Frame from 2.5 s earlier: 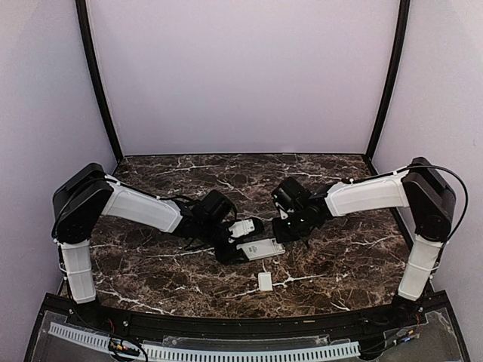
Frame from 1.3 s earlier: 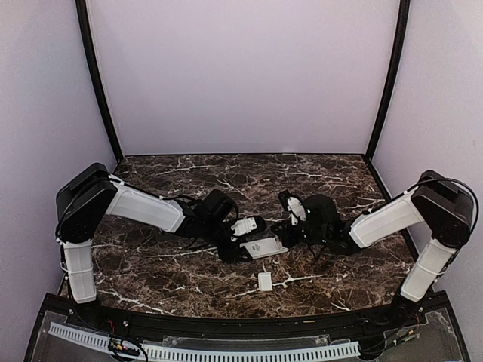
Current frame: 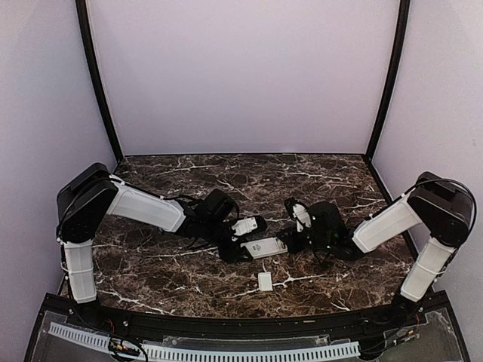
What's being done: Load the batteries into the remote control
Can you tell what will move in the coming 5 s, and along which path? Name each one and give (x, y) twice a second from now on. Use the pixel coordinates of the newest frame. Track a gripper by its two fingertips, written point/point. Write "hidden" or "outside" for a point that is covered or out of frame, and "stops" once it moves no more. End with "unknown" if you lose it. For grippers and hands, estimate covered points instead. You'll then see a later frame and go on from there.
robot's right gripper: (279, 234)/(281, 233) (281, 236)/(284, 235) (280, 237)/(284, 235) (279, 241)/(286, 238) (277, 228)/(285, 224) (277, 227)/(281, 225) (278, 230)/(281, 228) (277, 231)/(279, 230) (277, 231)/(279, 230) (277, 233)/(279, 232) (277, 236)/(279, 235)

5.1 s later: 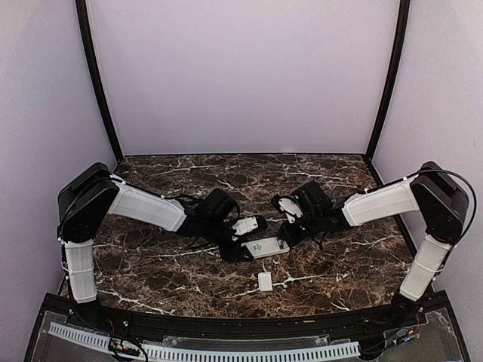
robot's left gripper: (248, 246)/(251, 260) (248, 246)/(251, 260) (248, 245)/(252, 261) (249, 245)/(253, 262) (250, 247)/(254, 265) (249, 248)/(254, 265) (242, 236)/(248, 248) (236, 233)/(242, 242) (243, 253)/(248, 264) (238, 251)/(243, 261) (213, 206)/(222, 219)
robot's right gripper: (278, 236)/(279, 235) (279, 229)/(282, 228) (278, 240)/(282, 239) (281, 239)/(284, 239) (281, 241)/(283, 240) (281, 236)/(283, 236) (291, 239)/(293, 239) (288, 252)/(290, 252) (266, 231)/(267, 231) (245, 222)/(246, 221) (236, 210)/(236, 209)

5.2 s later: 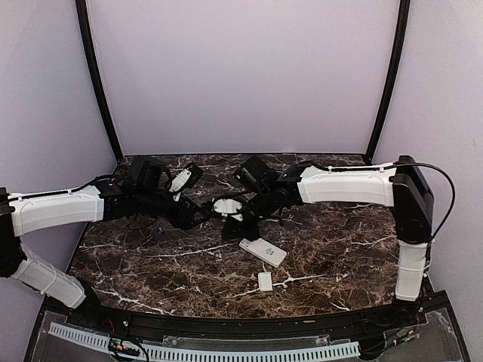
robot's left gripper: (198, 207)/(209, 216) (175, 193)/(193, 199) (174, 194)/(194, 202) (197, 217)/(211, 239) (219, 270)/(225, 293) (218, 276)/(222, 287) (219, 280)/(219, 281) (230, 248)/(231, 249) (235, 242)/(236, 243) (235, 245)/(236, 246) (238, 248)/(239, 249)
robot's right gripper: (223, 239)/(223, 237) (222, 286)/(220, 284) (224, 287)/(219, 277) (236, 235)/(240, 221) (282, 233)/(294, 230) (279, 236)/(292, 234) (275, 233)/(288, 230) (274, 226)/(284, 226) (259, 225)/(264, 225) (255, 235)/(258, 235) (254, 236)/(256, 237)

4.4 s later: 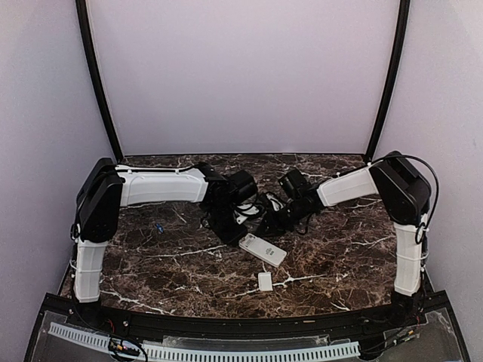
robot's left gripper: (235, 245)/(236, 246) (237, 247)/(238, 248) (239, 252)/(240, 253) (239, 251)/(241, 251) (241, 249)/(242, 249) (240, 249)/(241, 249) (239, 249)/(244, 249) (237, 248)/(248, 249) (238, 239)/(254, 241) (224, 240)/(230, 250) (231, 241)/(235, 259)

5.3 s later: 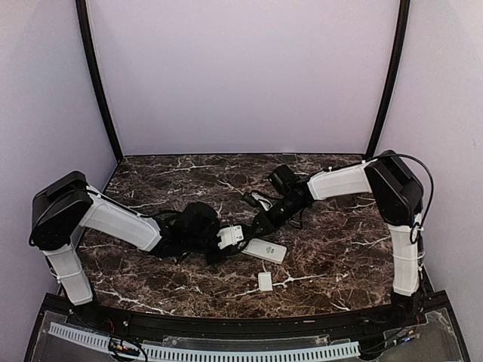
robot's left gripper: (237, 243)/(239, 251) (240, 243)/(241, 248) (240, 245)/(241, 248) (240, 247)/(240, 248) (241, 246)/(241, 249) (238, 242)/(240, 252) (240, 238)/(244, 249) (241, 242)/(242, 247) (242, 245)/(242, 246) (240, 242)/(241, 244) (232, 235)/(233, 237)

